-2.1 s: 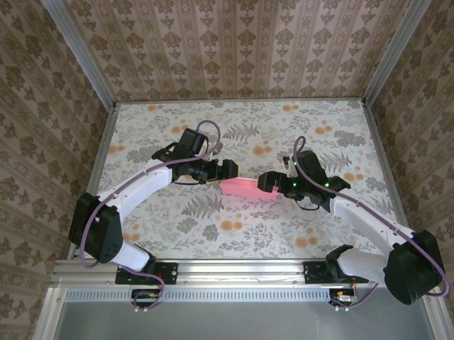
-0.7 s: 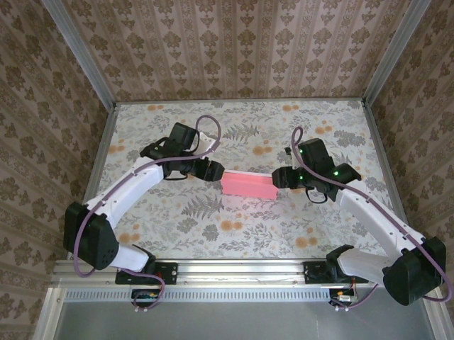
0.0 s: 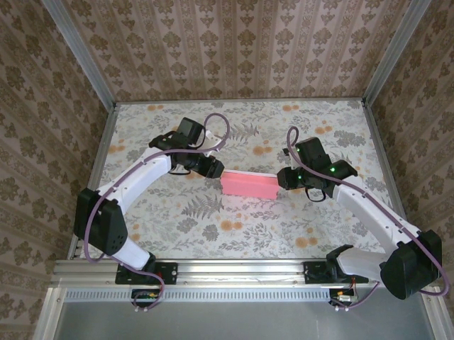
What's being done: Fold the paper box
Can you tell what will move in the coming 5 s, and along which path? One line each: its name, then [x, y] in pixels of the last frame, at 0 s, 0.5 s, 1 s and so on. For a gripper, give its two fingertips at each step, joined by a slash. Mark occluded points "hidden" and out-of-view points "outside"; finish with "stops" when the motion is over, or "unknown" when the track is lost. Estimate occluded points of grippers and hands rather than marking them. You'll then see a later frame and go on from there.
robot's left gripper: [216, 169]/[222, 172] [220, 171]/[221, 172] [222, 172]/[222, 172] [223, 173]/[223, 173] [223, 175]/[223, 175] stops

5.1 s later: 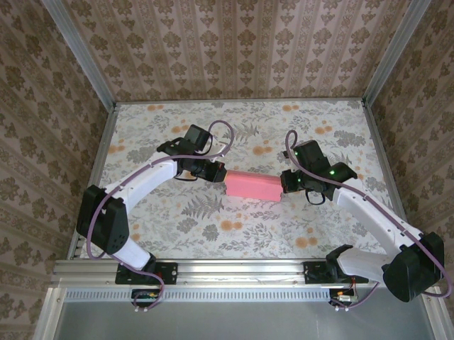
robot's left gripper: [225, 178]/[225, 178] [225, 178]/[225, 178] [226, 178]/[226, 178] [225, 179]/[226, 179] [221, 179]/[225, 181] [233, 173]/[237, 174] [234, 178]/[236, 179] [234, 177]/[236, 178] [234, 178]/[236, 178] [234, 179]/[235, 179] [235, 176]/[238, 177]

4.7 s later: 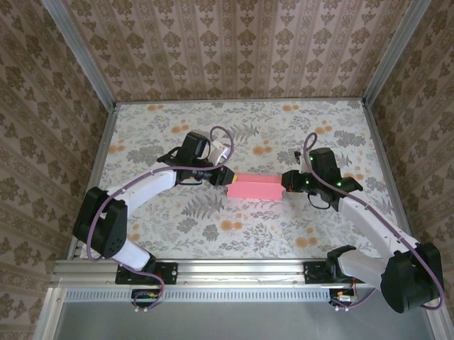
pink paper box: [255, 186] [255, 187] [255, 187] [255, 187] [256, 187] [257, 186] [257, 185] [257, 184] [263, 178] [274, 169] [284, 161]
robot's left gripper: [234, 178]/[235, 179] [236, 172]/[240, 174] [218, 166]/[230, 171] [204, 170]/[219, 177] [203, 175]/[217, 182] [203, 175]/[217, 182] [203, 175]/[217, 182] [203, 175]/[217, 182] [201, 174]/[215, 183] [197, 173]/[211, 184] [197, 173]/[211, 184]
robot's right gripper: [281, 179]/[281, 179] [275, 175]/[279, 175] [257, 178]/[272, 168] [249, 187]/[262, 170] [253, 186]/[260, 175] [254, 184]/[258, 178] [253, 185]/[258, 177] [253, 184]/[257, 178] [264, 171]/[268, 165] [279, 162]/[283, 157] [280, 162]/[285, 156]

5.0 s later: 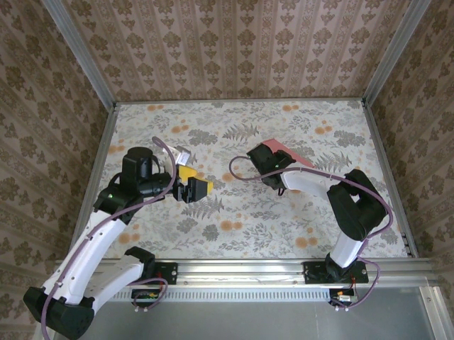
robot's left gripper: [197, 173]/[211, 184] [197, 173]/[211, 184] [197, 173]/[211, 184] [197, 174]/[211, 185] [197, 173]/[211, 184] [175, 164]/[198, 169] [141, 163]/[167, 162] [136, 162]/[163, 163] [140, 161]/[165, 162] [137, 159]/[161, 160] [138, 159]/[162, 160]
robot's right gripper: [280, 162]/[285, 156] [279, 163]/[284, 156] [274, 168]/[281, 159] [270, 178]/[279, 168] [267, 183]/[277, 172] [267, 172]/[289, 163] [293, 172]/[320, 171] [297, 172]/[324, 172] [301, 172]/[328, 173] [311, 165]/[339, 170] [311, 167]/[337, 169]

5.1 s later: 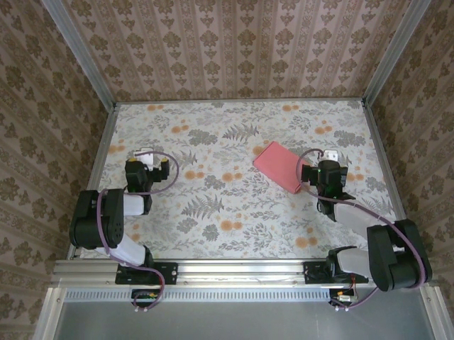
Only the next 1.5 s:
robot's right gripper: [310, 165]/[336, 167] [306, 156]/[332, 157] stops

